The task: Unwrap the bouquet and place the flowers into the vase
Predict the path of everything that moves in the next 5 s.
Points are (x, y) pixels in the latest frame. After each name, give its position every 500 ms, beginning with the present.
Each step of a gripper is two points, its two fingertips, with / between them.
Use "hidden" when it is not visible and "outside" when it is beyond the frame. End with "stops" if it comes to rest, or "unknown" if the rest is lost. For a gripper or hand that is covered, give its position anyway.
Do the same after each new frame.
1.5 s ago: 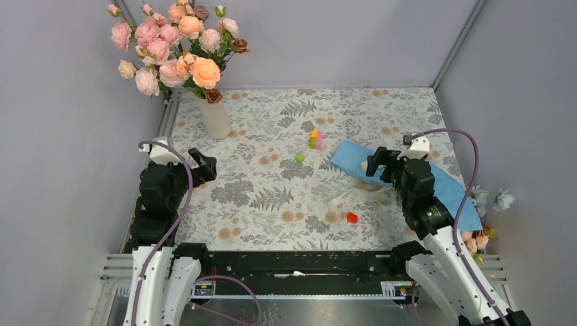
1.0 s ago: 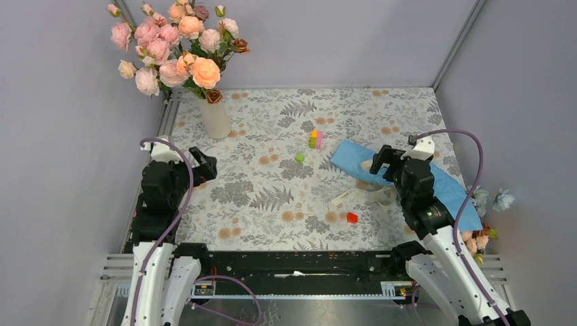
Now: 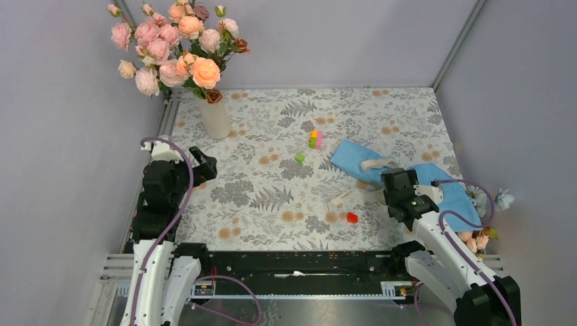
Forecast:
bouquet wrapped in blue paper: (426, 195) (426, 193) (426, 192) (422, 181) (418, 168) (405, 159) (379, 159) (371, 162) stops
cream ribbon: (364, 186) (365, 186) (365, 185) (366, 181) (367, 177) (361, 177) (344, 185) (341, 188) stops
robot's left gripper: (189, 167)/(214, 158) (189, 167)/(214, 158) (190, 167)/(215, 159) (191, 167)/(216, 159) (191, 167)/(216, 159) (192, 167)/(216, 159) (195, 167)/(220, 160) (242, 172)/(266, 174) (316, 166)/(339, 180) (339, 174)/(357, 191) (337, 171)/(351, 184)
robot's right gripper: (388, 177)/(393, 201) (392, 177)/(393, 200) (399, 173)/(398, 196) (402, 169)/(401, 188) (395, 162)/(396, 168) (377, 160)/(380, 164) (347, 168)/(352, 171) (350, 171)/(370, 183) (393, 165)/(413, 183) (397, 168)/(417, 185) (396, 170)/(415, 186)

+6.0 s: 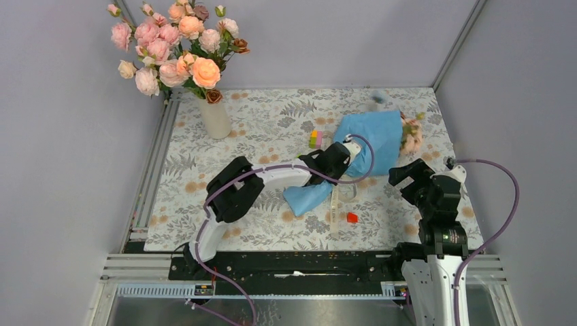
bouquet wrapped in blue paper: (362, 154) (355, 144) (348, 111) (348, 105) (346, 102) (348, 102) (355, 103) (361, 116) (357, 147) (347, 162) (346, 164)
cream ribbon: (339, 189) (335, 185) (329, 164) (329, 173) (327, 171) (329, 171) (337, 174) (345, 182) (345, 194) (338, 200) (340, 195)
robot's left gripper: (336, 173)/(337, 174) (334, 168)/(335, 168) (329, 151)/(330, 151) (332, 155)/(332, 155) (329, 155)/(329, 155) (328, 154)/(329, 154) (322, 154)/(330, 157) (288, 153)/(305, 162) (254, 153)/(275, 165) (248, 157)/(271, 169) (247, 158)/(270, 171)
robot's right gripper: (391, 169)/(410, 185) (377, 167)/(396, 176) (365, 156)/(373, 157) (338, 156)/(343, 152) (325, 147)/(331, 143) (319, 141)/(322, 138) (325, 142)/(325, 142) (360, 143)/(360, 143) (349, 164)/(350, 165) (343, 175)/(344, 175) (336, 172)/(352, 177)

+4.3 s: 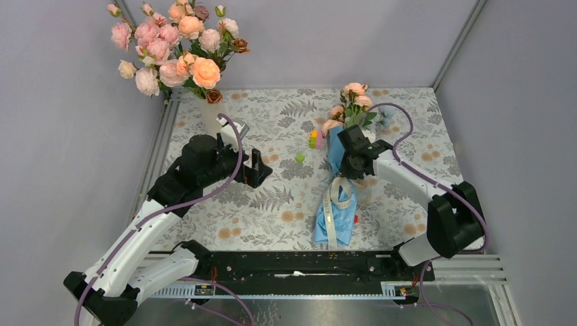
cream ribbon: (338, 201) (339, 197) (341, 191) (341, 191) (341, 191) (341, 191) (341, 191) (340, 191) (340, 191) stops
robot's left gripper: (249, 157)/(271, 169) (248, 158)/(271, 170) (247, 158)/(270, 171) (258, 170)/(279, 176) (280, 206)/(302, 210) (294, 214)/(309, 216) (305, 215)/(309, 216) stops
robot's right gripper: (344, 175)/(344, 175) (340, 175)/(345, 176) (337, 164)/(361, 171) (360, 161)/(385, 170) (372, 189)/(395, 201) (370, 194)/(390, 207) (365, 194)/(379, 204) (346, 196)/(356, 202) (341, 201)/(348, 205) (342, 198)/(344, 199) (328, 186)/(328, 186)

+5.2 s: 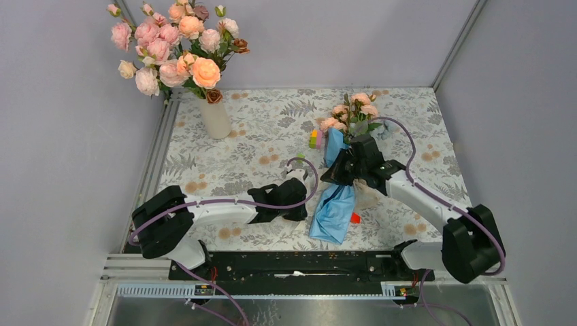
robot's right gripper: (322, 178)/(322, 178) (308, 166)/(316, 169) (340, 163)/(357, 171) (375, 191)/(391, 203) (370, 198)/(382, 207) (372, 198)/(380, 205) (375, 199)/(379, 203) (376, 194)/(376, 194) (378, 161)/(378, 161) (367, 140)/(367, 140) (375, 150)/(377, 151)

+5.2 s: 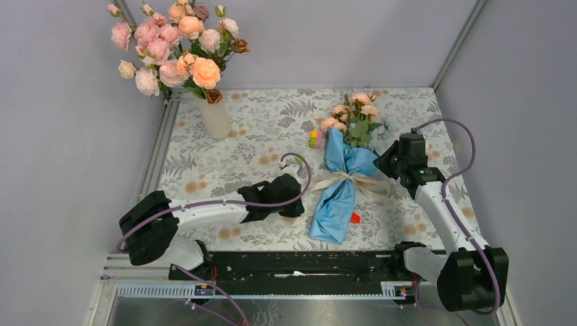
small red block: (355, 218) (355, 218) (355, 218) (355, 218) (355, 218) (355, 218) (357, 218) (358, 219) (362, 219) stops
robot's left gripper: (303, 210)/(303, 210) (302, 211)/(302, 211) (302, 211)/(302, 211) (304, 210)/(304, 210) (305, 211)/(305, 211) (305, 211)/(305, 211) (304, 211)/(304, 211) (303, 210)/(303, 210) (297, 206)/(297, 206) (291, 206)/(291, 206) (287, 204)/(287, 204)
robot's right gripper: (375, 161)/(377, 163) (376, 175)/(383, 181) (378, 174)/(384, 181) (372, 181)/(378, 189) (370, 181)/(376, 191) (369, 174)/(372, 181) (372, 177)/(372, 177) (379, 176)/(379, 176) (390, 177)/(390, 177) (397, 181)/(397, 181) (402, 183)/(402, 183)

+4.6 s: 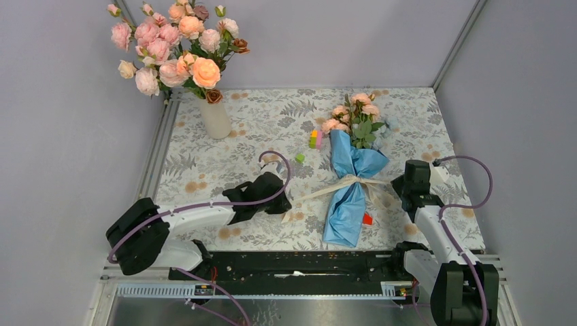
cream ribbon: (346, 187) (345, 187) (345, 187) (345, 186) (344, 185) (343, 184) (341, 183) (338, 182) (337, 181) stops
robot's left gripper: (290, 206)/(290, 206) (286, 203)/(286, 203) (281, 201)/(281, 201) (273, 199)/(273, 199) (263, 194)/(263, 194) (253, 193)/(253, 193) (241, 189)/(241, 189) (222, 180)/(222, 180) (206, 178)/(206, 178) (190, 174)/(190, 174) (180, 170)/(180, 170)
robot's right gripper: (399, 182)/(399, 182) (404, 182)/(404, 182) (412, 182)/(412, 182) (419, 183)/(419, 183) (428, 182)/(428, 182) (440, 182)/(440, 182) (449, 184)/(449, 184) (456, 183)/(456, 183) (463, 183)/(463, 183) (470, 183)/(470, 183) (480, 179)/(480, 179)

